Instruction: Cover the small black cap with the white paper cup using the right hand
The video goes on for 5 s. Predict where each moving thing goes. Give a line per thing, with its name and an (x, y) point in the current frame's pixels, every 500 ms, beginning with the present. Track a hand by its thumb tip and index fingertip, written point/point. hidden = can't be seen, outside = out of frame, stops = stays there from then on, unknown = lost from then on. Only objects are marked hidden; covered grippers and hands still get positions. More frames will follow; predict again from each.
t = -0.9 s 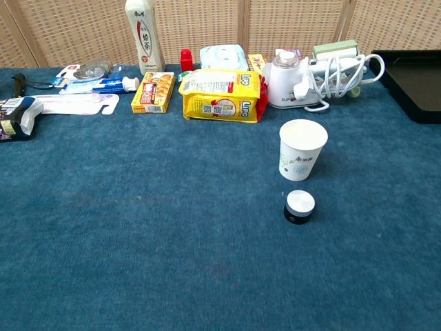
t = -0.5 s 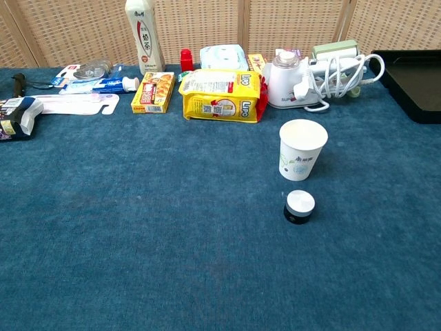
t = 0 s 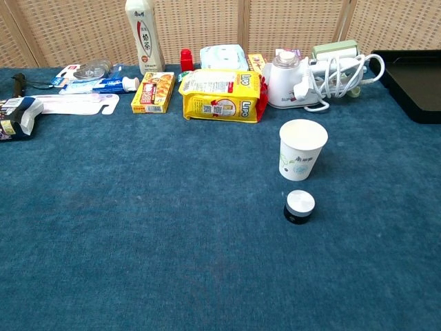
white paper cup: (301, 149) (301, 149) (301, 149) (301, 149) (301, 149) (302, 150) (300, 151) (282, 152) (287, 159) (302, 169) (305, 172)
five-fingered robot hand: outside (382, 120)/(360, 52) (300, 138)/(280, 75) (280, 154)/(265, 99) (286, 156)/(274, 115) (291, 158)/(283, 126) (288, 158)/(285, 129) (274, 150)/(277, 125) (278, 152)/(278, 122) (290, 162)/(279, 125) (290, 175)/(270, 135)

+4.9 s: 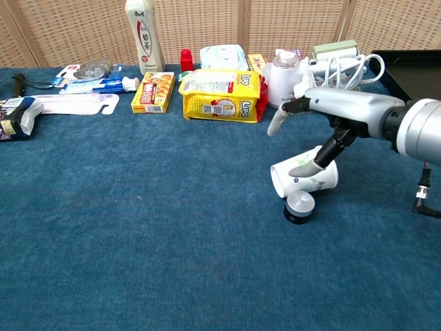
white paper cup: (305, 172) (305, 172) (309, 172) (314, 168) (314, 165) (298, 159) (280, 158) (279, 170) (295, 183) (307, 198) (309, 201)
five-fingered robot hand: (290, 173)/(270, 134) (291, 181)/(269, 142) (295, 183)/(274, 148) (301, 181)/(283, 155) (300, 176)/(286, 151) (282, 157)/(274, 134) (267, 147)/(261, 126) (267, 160)/(261, 136) (292, 178)/(281, 140) (315, 173)/(297, 121) (361, 132)/(350, 98)

